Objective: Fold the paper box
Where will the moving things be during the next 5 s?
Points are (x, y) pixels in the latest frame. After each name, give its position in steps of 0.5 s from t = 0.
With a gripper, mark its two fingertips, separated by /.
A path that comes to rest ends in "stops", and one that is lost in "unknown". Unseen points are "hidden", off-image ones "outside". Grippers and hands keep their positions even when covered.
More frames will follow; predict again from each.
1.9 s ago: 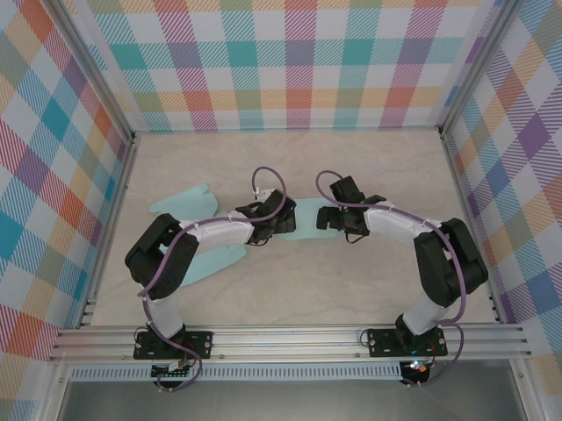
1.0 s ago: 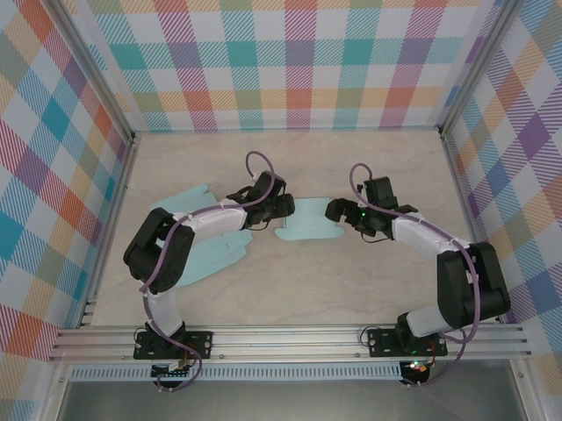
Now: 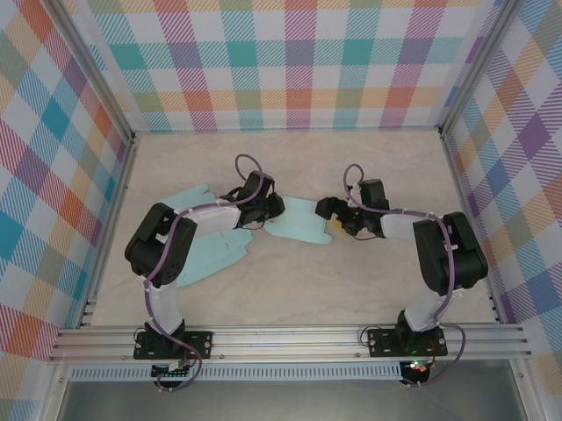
light blue paper box: (299, 220) (299, 217) (298, 214) (298, 211) (297, 207) (294, 203) (292, 201) stops
robot's left gripper: (275, 208)/(279, 206) (275, 206)/(279, 205) (275, 205)/(278, 204) (272, 204)/(275, 202) (270, 201)/(273, 200) (268, 198)/(270, 196) (267, 195)/(268, 195) (266, 195)/(267, 195) (266, 194)/(266, 194) (265, 194)/(265, 194) (255, 200)/(266, 194)
robot's right gripper: (316, 211)/(333, 222) (315, 209)/(329, 220) (314, 208)/(327, 221) (314, 208)/(326, 221) (311, 206)/(323, 220) (307, 202)/(318, 214) (309, 201)/(325, 212) (305, 193)/(320, 202) (301, 191)/(313, 201) (302, 190)/(309, 197) (305, 195)/(310, 201)

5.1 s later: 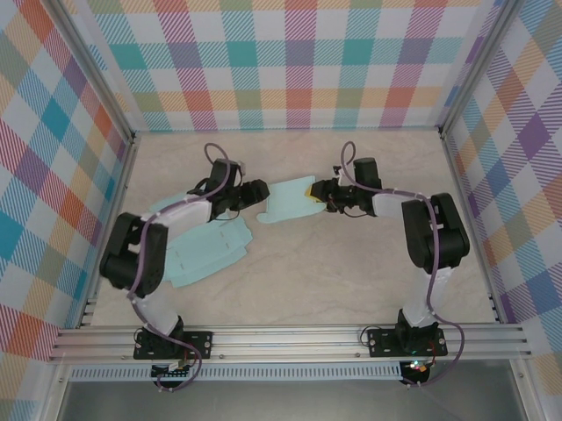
light blue paper box: (291, 199) (300, 215) (305, 224) (308, 230) (310, 236) (310, 237) (308, 236) (306, 236) (306, 244) (310, 249) (309, 250)
robot's left gripper: (251, 198)/(265, 191) (269, 211)/(291, 234) (284, 224)/(298, 255) (292, 224)/(301, 252) (287, 227)/(295, 258) (286, 232)/(292, 259) (287, 237)/(290, 249) (282, 238)/(285, 251) (283, 249)/(285, 261) (287, 244)/(289, 263) (285, 231)/(290, 258)
robot's right gripper: (307, 194)/(311, 200) (315, 212)/(320, 220) (318, 228)/(323, 237) (321, 229)/(325, 239) (320, 231)/(324, 241) (320, 232)/(325, 242) (321, 230)/(325, 240) (333, 222)/(343, 236) (351, 230)/(367, 235) (337, 237)/(353, 237) (329, 230)/(346, 227)

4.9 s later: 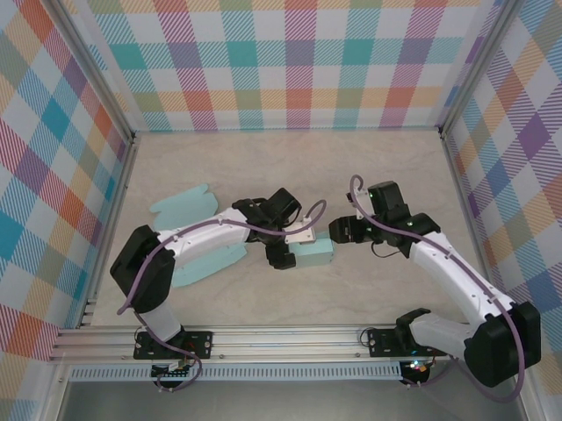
robot's left gripper: (286, 234)/(290, 260) (283, 229)/(290, 254) (283, 230)/(290, 253) (283, 231)/(290, 252) (284, 233)/(290, 250) (280, 222)/(292, 246) (260, 209)/(276, 225) (259, 216)/(273, 230) (263, 219)/(272, 228) (262, 223)/(269, 229) (270, 227)/(272, 229)
robot's right gripper: (330, 230)/(347, 228) (328, 232)/(341, 229) (328, 236)/(339, 234) (330, 240)/(336, 239) (330, 241)/(332, 241) stops

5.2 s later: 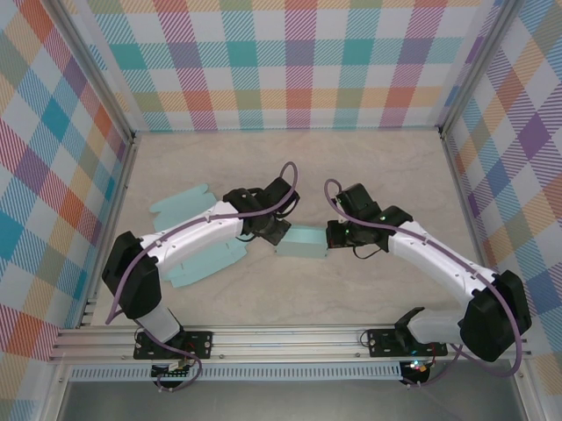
robot's left gripper: (272, 228)/(273, 228) (275, 229)/(275, 229) (278, 230)/(278, 230) (281, 234)/(281, 234) (283, 235)/(283, 236) (286, 238)/(286, 238) (285, 238)/(290, 238) (276, 238)/(289, 240) (276, 242)/(279, 243) (281, 243)/(282, 243) (283, 240)/(283, 240)

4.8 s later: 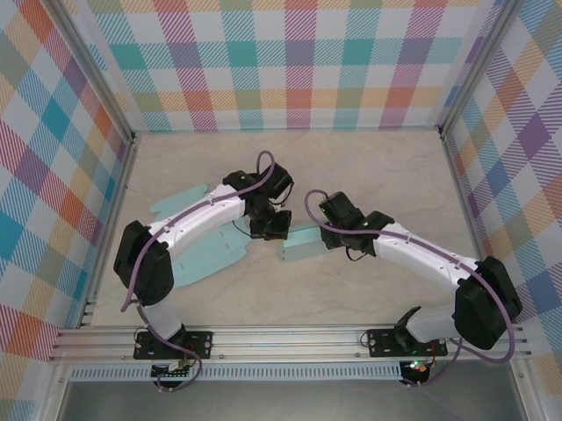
robot's left gripper: (283, 239)/(283, 239) (281, 241)/(282, 241) (279, 237)/(280, 237) (279, 238)/(279, 238) (276, 237)/(276, 237) (275, 236)/(277, 236) (262, 238)/(293, 242) (260, 225)/(293, 223) (256, 233)/(279, 227) (262, 236)/(280, 229) (271, 234)/(281, 230)
robot's right gripper: (328, 234)/(334, 232) (327, 234)/(334, 232) (327, 240)/(339, 237) (332, 230)/(350, 228) (327, 217)/(344, 218) (326, 228)/(341, 229) stops

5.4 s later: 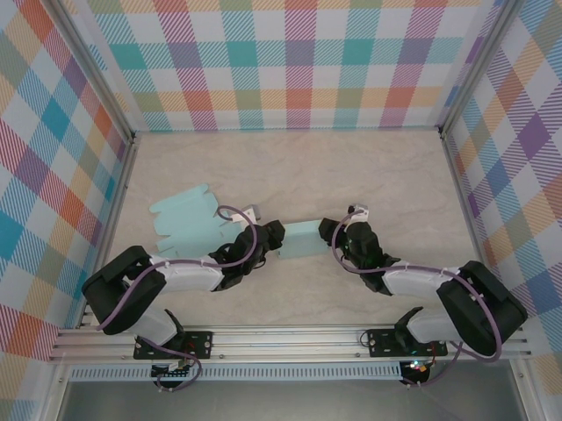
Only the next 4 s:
light blue paper box: (303, 239) (304, 242) (306, 244) (306, 246) (306, 246) (309, 246) (310, 248) (309, 252) (309, 255)
robot's left gripper: (273, 230)/(278, 228) (270, 232)/(281, 230) (264, 223)/(294, 222) (269, 229)/(299, 231) (273, 237)/(297, 238) (281, 237)/(294, 237) (282, 244)/(295, 246) (275, 263)/(288, 267) (272, 258)/(288, 262)
robot's right gripper: (324, 222)/(334, 225) (327, 229)/(342, 232) (322, 222)/(343, 224) (324, 240)/(343, 242) (327, 239)/(343, 242) (329, 242)/(341, 245) (332, 248)/(341, 250) (337, 269)/(347, 271) (331, 264)/(345, 267)

